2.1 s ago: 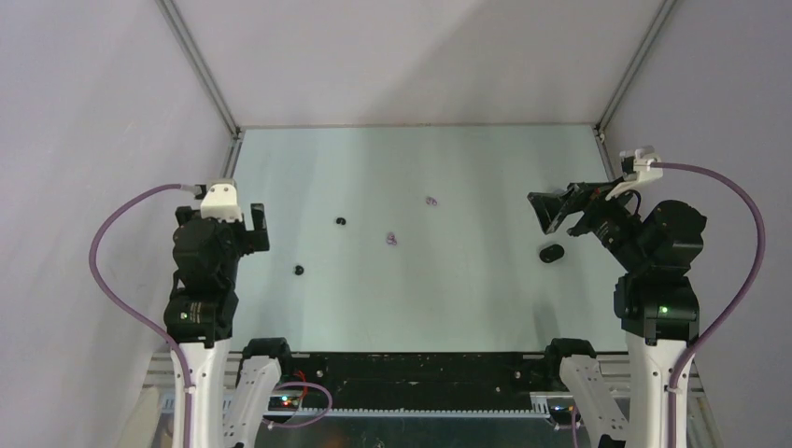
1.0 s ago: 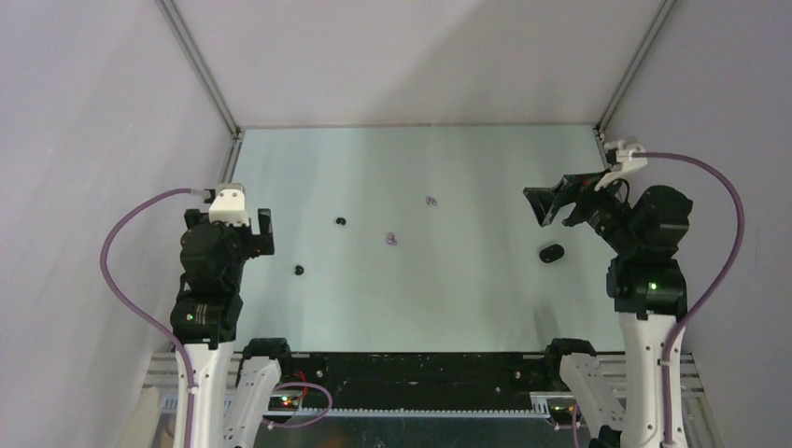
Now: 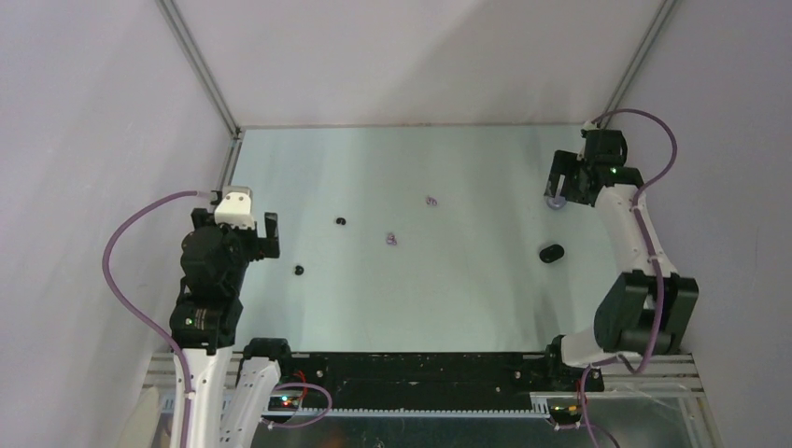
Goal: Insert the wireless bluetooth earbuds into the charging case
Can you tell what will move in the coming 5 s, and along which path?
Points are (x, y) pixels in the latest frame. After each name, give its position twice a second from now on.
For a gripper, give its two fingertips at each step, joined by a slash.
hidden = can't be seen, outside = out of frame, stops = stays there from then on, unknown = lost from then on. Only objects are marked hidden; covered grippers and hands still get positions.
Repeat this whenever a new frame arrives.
purple charging case: (557, 198) (557, 198) (557, 198) (557, 198) (553, 195) (548, 192) (546, 190) stops
robot's right gripper: (551, 193)/(584, 200) (548, 194)/(580, 206) (543, 197)/(571, 211) (541, 193)/(568, 206) (533, 191)/(560, 202) (526, 192)/(553, 201) (524, 193)/(550, 200) (530, 195)/(558, 202) (540, 179)/(572, 185) (532, 189)/(562, 193) (535, 190)/(555, 192)

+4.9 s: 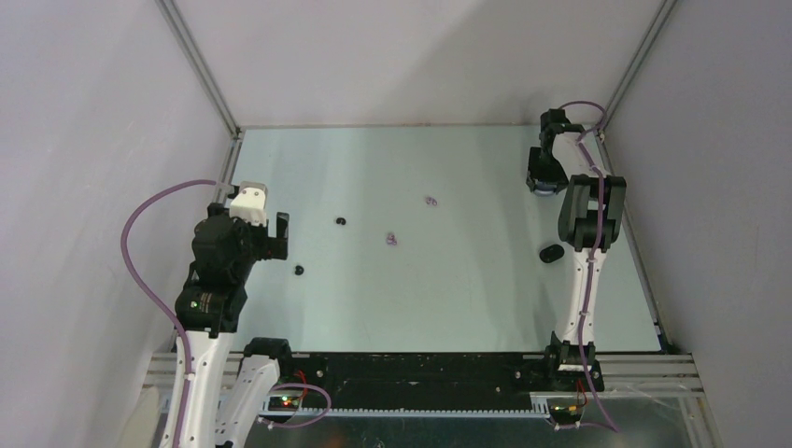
purple charging case: (544, 187) (517, 201) (461, 240) (458, 255) (463, 253) (462, 249) (462, 249) (461, 249) (459, 249) (453, 251) (452, 253)
robot's right gripper: (535, 190)/(555, 192) (505, 203)/(525, 198) (459, 248)/(471, 232) (457, 264)/(471, 239) (464, 261)/(479, 234) (455, 249)/(472, 230) (464, 239)/(478, 237) (463, 245)/(476, 245) (460, 247)/(471, 247) (452, 250)/(463, 250) (447, 251)/(459, 251)

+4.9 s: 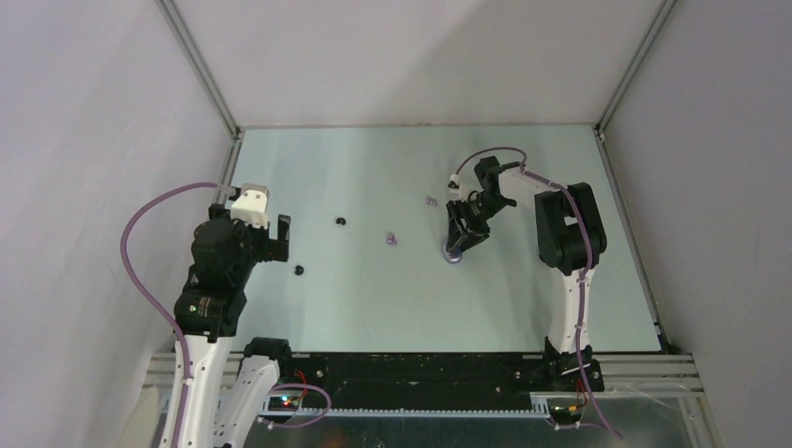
purple charging case: (453, 252) (449, 253) (446, 253) (444, 251) (442, 249) (441, 248) (441, 248) (440, 249) (438, 251) (435, 249) (423, 240)
robot's left gripper: (243, 221)/(285, 228) (243, 222)/(285, 229) (281, 213)/(316, 228) (372, 216)/(391, 237) (412, 215)/(426, 232) (430, 236)/(438, 250) (435, 246)/(438, 257) (436, 249)/(438, 257) (436, 253)/(437, 257) (436, 253)/(436, 257) (420, 236)/(420, 245)
robot's right gripper: (447, 250)/(459, 251) (446, 252)/(453, 252) (442, 252)/(448, 250) (441, 253)/(446, 251) (444, 246)/(448, 244) (443, 242)/(447, 240) (442, 243)/(446, 240) (441, 245)/(445, 242) (440, 247)/(443, 244) (439, 243)/(449, 233) (442, 250)/(449, 221)

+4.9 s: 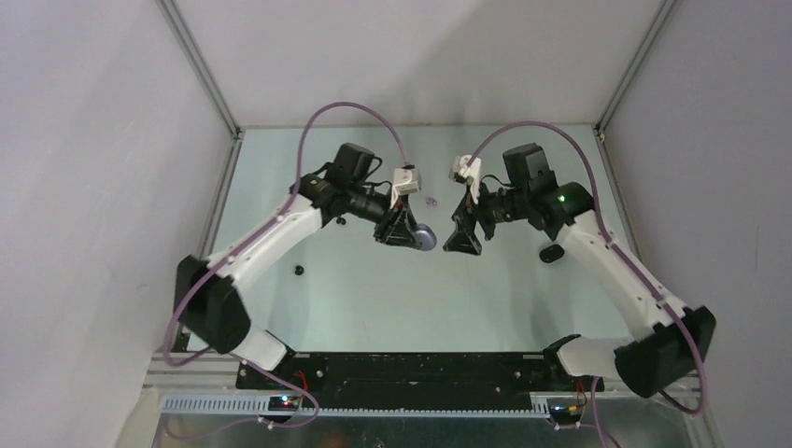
purple charging case: (423, 238) (424, 257) (427, 260) (427, 260) (428, 261) (430, 261) (433, 255) (432, 255) (432, 254) (429, 247) (428, 245)
robot's left gripper: (422, 238)/(422, 246) (425, 256)/(424, 265) (427, 260)/(426, 269) (427, 260)/(426, 269) (427, 261)/(426, 270) (429, 262)/(428, 271) (433, 255)/(432, 264) (432, 253)/(432, 262) stops
robot's right gripper: (444, 247)/(451, 220) (435, 261)/(440, 234) (434, 269)/(437, 246) (432, 268)/(433, 253) (431, 273)/(433, 249) (430, 273)/(432, 249) (434, 266)/(435, 248) (436, 258)/(437, 250) (435, 258)/(436, 249) (436, 252)/(438, 243) (433, 249)/(435, 241)

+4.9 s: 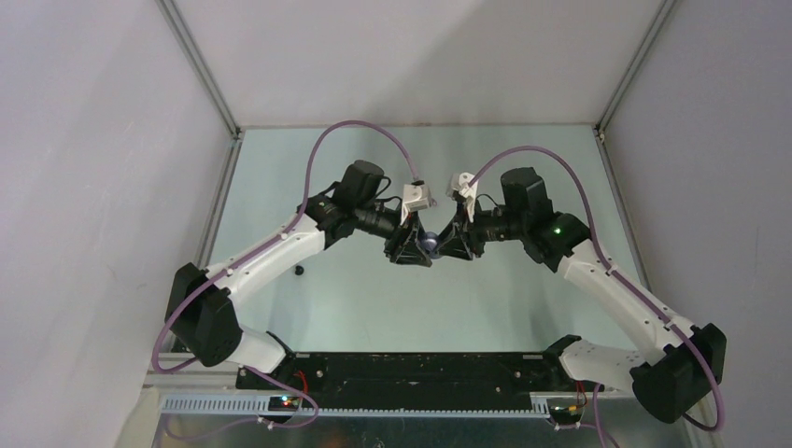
purple charging case: (428, 245) (428, 246) (428, 247) (429, 248) (433, 250) (430, 246) (408, 226) (387, 227) stops
robot's left gripper: (432, 247)/(432, 264) (432, 252)/(432, 261) (432, 253)/(432, 262) (433, 253)/(433, 262) (432, 255)/(432, 264) (431, 258)/(430, 267) (409, 233)/(410, 242) (385, 230)/(387, 239) (382, 236)/(383, 246) (385, 237)/(387, 247) (386, 241)/(388, 251)
robot's right gripper: (434, 249)/(436, 241) (433, 251)/(434, 243) (434, 251)/(436, 243) (435, 250)/(437, 243) (441, 246)/(445, 234) (442, 246)/(451, 223) (449, 198)/(469, 179) (440, 176)/(456, 170) (438, 196)/(452, 191) (442, 196)/(452, 192) (433, 200)/(442, 195)

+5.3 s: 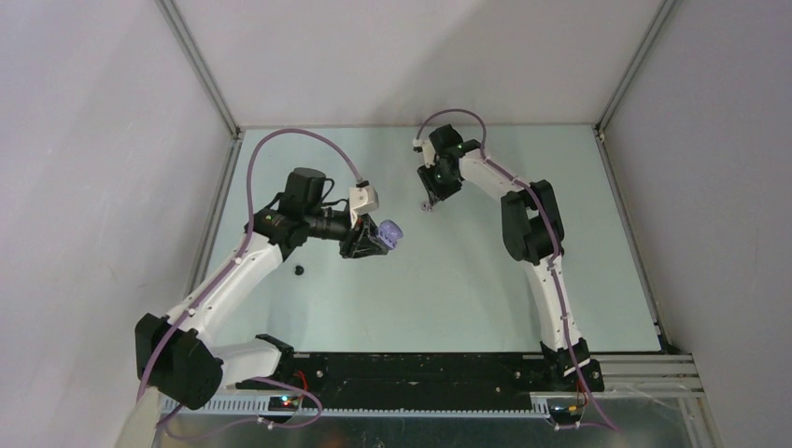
purple earbud: (426, 205) (422, 211) (421, 213) (421, 213) (421, 213) (420, 213) (420, 213) (420, 210) (422, 204) (424, 198) (444, 181)
robot's right gripper: (432, 205)/(441, 200) (428, 215)/(435, 211) (423, 220)/(430, 218) (427, 216)/(433, 216) (426, 213)/(430, 214) (426, 212)/(430, 213) (425, 212)/(429, 213) (421, 212)/(424, 214) (421, 215)/(421, 215) (428, 202)/(428, 202) (449, 179)/(449, 179)

